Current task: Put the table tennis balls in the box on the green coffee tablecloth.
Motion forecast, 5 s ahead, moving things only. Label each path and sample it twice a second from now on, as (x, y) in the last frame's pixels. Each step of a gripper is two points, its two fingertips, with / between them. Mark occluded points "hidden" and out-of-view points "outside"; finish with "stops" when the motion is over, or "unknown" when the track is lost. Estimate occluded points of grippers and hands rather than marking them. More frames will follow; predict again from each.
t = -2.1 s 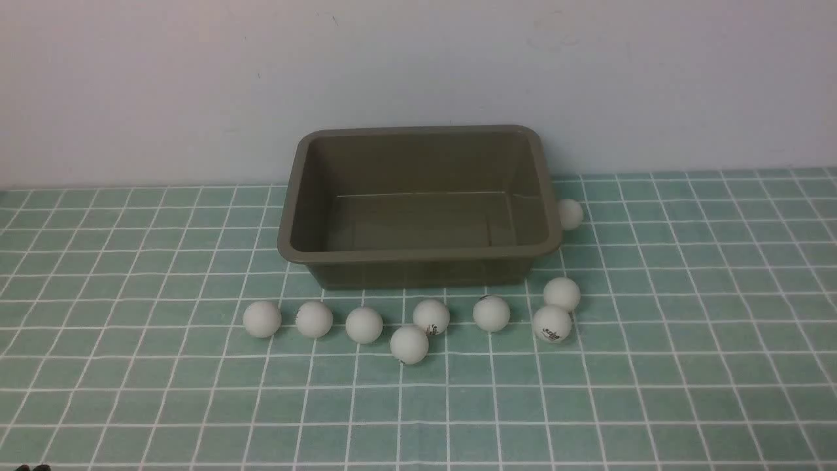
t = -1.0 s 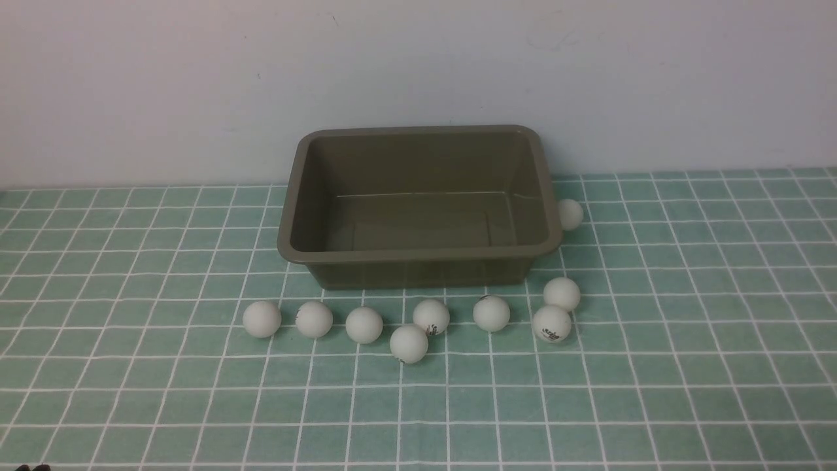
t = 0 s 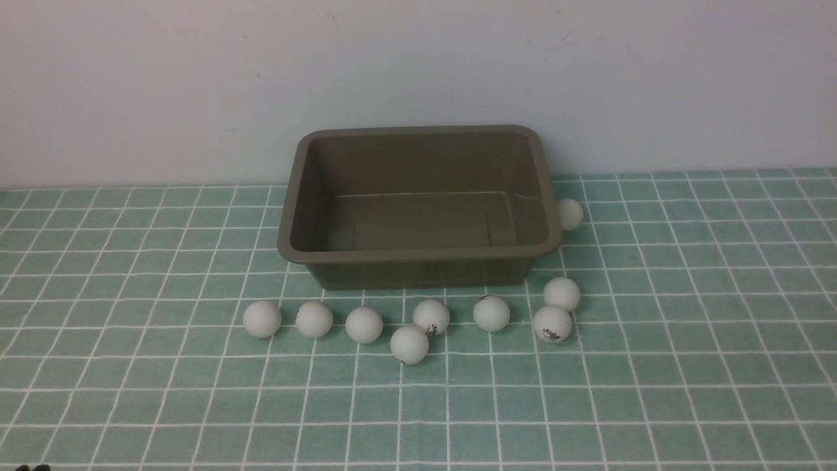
robot's left gripper: outside outside (49, 463)/(56, 463) (75, 441)/(79, 439) (74, 433)/(77, 431) (62, 419)/(63, 416) (88, 438)/(119, 433) (66, 410)/(108, 418) outside/(37, 394) outside (110, 366)/(151, 400)
robot's right gripper: outside outside outside outside outside outside outside outside outside outside (787, 470)/(831, 417)

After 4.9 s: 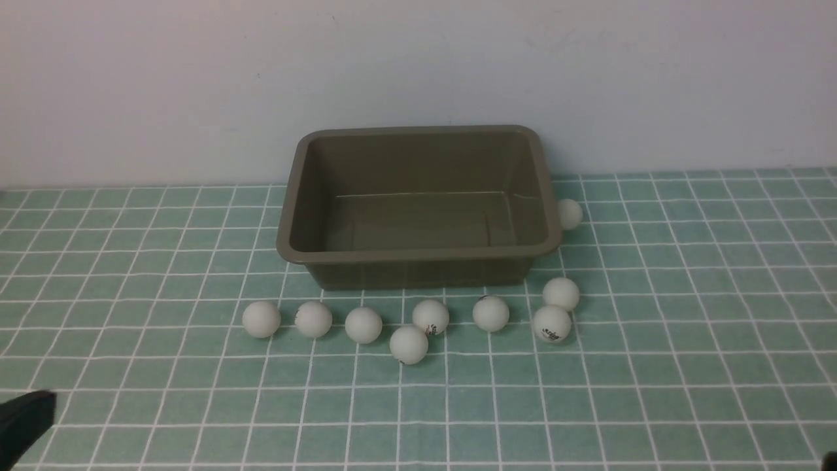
white table tennis ball: (552, 323) (552, 323) (552, 323) (552, 323) (552, 323) (552, 323) (553, 324) hidden hidden (526, 201) (510, 221)
robot's left gripper: (36, 367)/(88, 391) (149, 331)/(185, 366) (143, 310)/(181, 344) (141, 304)/(180, 337) stops
robot's right gripper: (811, 470)/outside (726, 429)/(761, 390) (677, 314)/(705, 286) (570, 324)/(594, 300) (546, 319)/(570, 300) (545, 325)/(567, 304) (545, 318)/(566, 296) (541, 337)/(562, 316) (544, 335)/(562, 316) (557, 250)/(578, 228) (498, 221)/(517, 205)

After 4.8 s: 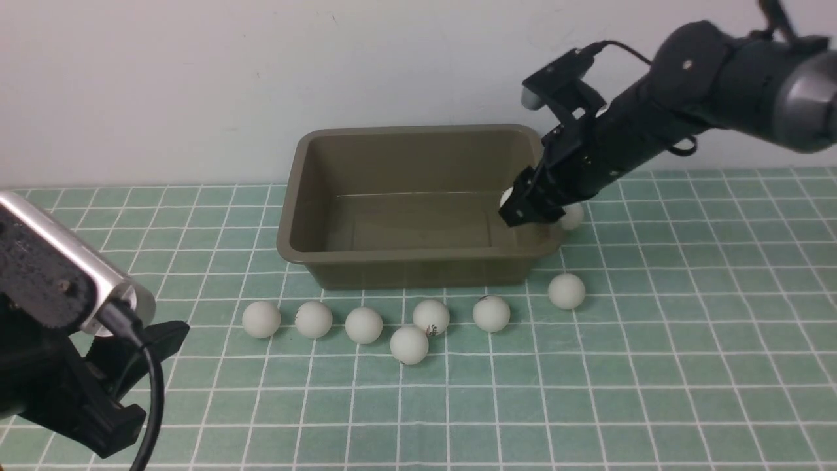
white table tennis ball: (517, 203) (501, 247) (504, 255) (506, 260) hidden hidden hidden hidden hidden (504, 259) (483, 259)
white table tennis ball: (566, 290) (566, 290) (566, 290) (566, 290) (566, 290) (566, 290) (562, 291) (585, 252) (544, 203) (477, 217) (398, 226)
robot's left gripper: (140, 301)/(179, 333) (142, 309)/(181, 342) (142, 307)/(181, 340) (141, 307)/(180, 339) (141, 306)/(180, 339) (141, 306)/(180, 339) (141, 306)/(180, 339) (141, 306)/(180, 339) (141, 306)/(180, 339) (142, 309)/(181, 342) (144, 319)/(183, 351)
robot's right gripper: (507, 215)/(527, 198) (506, 211)/(531, 186) (619, 123)/(649, 98) (626, 220)/(656, 200) (588, 271)/(614, 249) (561, 305)/(586, 287) (551, 304)/(576, 288) (563, 282)/(584, 271) (538, 201)/(557, 188) (485, 211)/(504, 196) (591, 143)/(622, 137)

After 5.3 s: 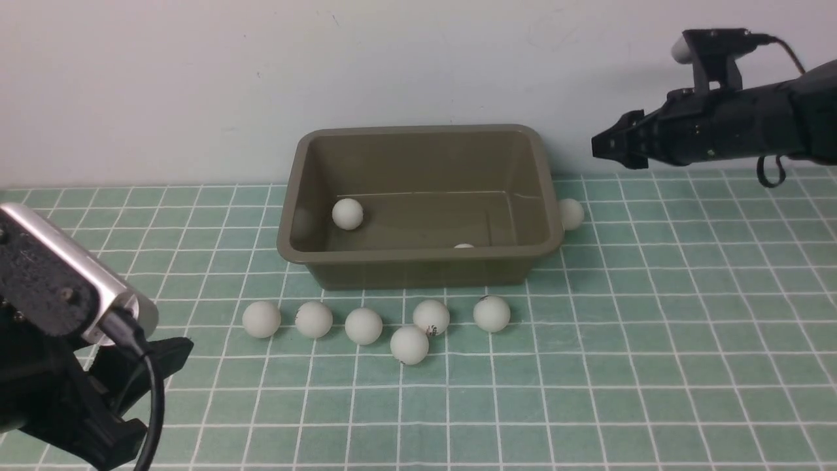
white table tennis ball: (464, 259) (421, 259) (384, 260) stops
white table tennis ball: (347, 213) (346, 225) (343, 252) hidden hidden hidden hidden hidden hidden hidden hidden
white table tennis ball: (568, 215) (568, 215) (568, 215) (568, 215) (569, 213) (577, 199) (561, 121) (517, 165) (488, 254) (452, 260) (429, 259)
robot's left gripper: (144, 319)/(183, 351) (144, 319)/(183, 351) (147, 330)/(185, 362) (147, 331)/(185, 363) stops
robot's right gripper: (593, 148)/(621, 145) (586, 169)/(612, 169) (596, 157)/(623, 155) (567, 186)/(594, 185) (556, 207)/(582, 206) (554, 211)/(577, 210) (556, 120)/(580, 117) (496, 166)/(515, 157) (576, 117)/(605, 106) (632, 110)/(662, 92) (709, 91)/(740, 70)

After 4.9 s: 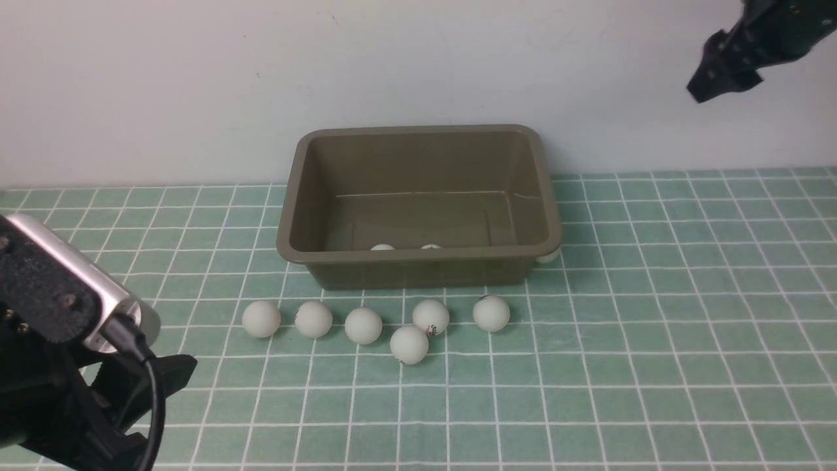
robot's left gripper: (148, 337)/(186, 369) (148, 337)/(186, 369) (148, 338)/(186, 369) (150, 346)/(187, 378) (151, 355)/(187, 388) (152, 358)/(188, 391) (160, 356)/(195, 390) stops
robot's right gripper: (692, 94)/(723, 72) (709, 66)/(734, 60) (689, 21)/(715, 18) outside outside outside (738, 124)/(753, 115) (654, 204)/(663, 194) (593, 241)/(603, 222) (549, 263)/(561, 236) (535, 261)/(547, 234)

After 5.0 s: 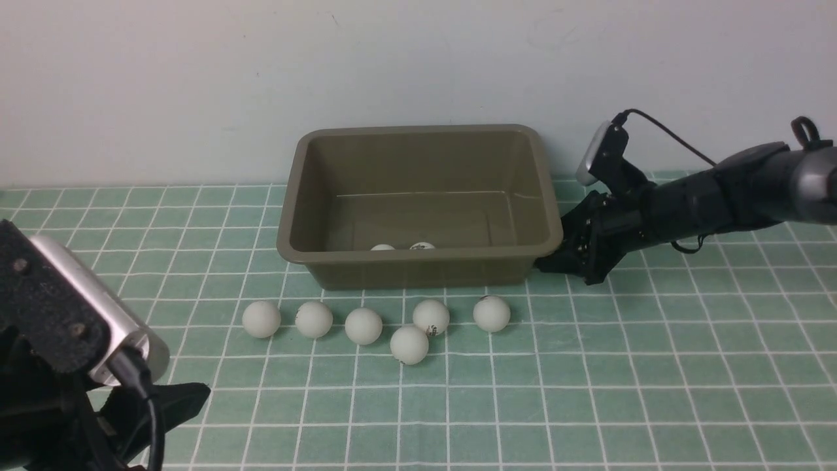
white table tennis ball: hidden hidden (591, 158) (542, 190) (486, 247) (452, 259) (448, 260) (453, 259) (459, 258) (457, 258) (451, 258)
robot's left gripper: (163, 361)/(197, 396) (166, 360)/(200, 396) (167, 360)/(202, 395) (168, 360)/(202, 395) (163, 374)/(196, 410) (165, 347)/(199, 379) (181, 339)/(215, 367) stops
robot's right gripper: (535, 261)/(547, 234) (538, 253)/(548, 234) (595, 179)/(610, 164) (520, 198)/(534, 183) (518, 165)/(542, 145) (601, 81)/(631, 50) (516, 255)/(553, 223) (505, 284)/(547, 275) (490, 307)/(530, 304) (473, 302)/(511, 302) (469, 316)/(502, 315)

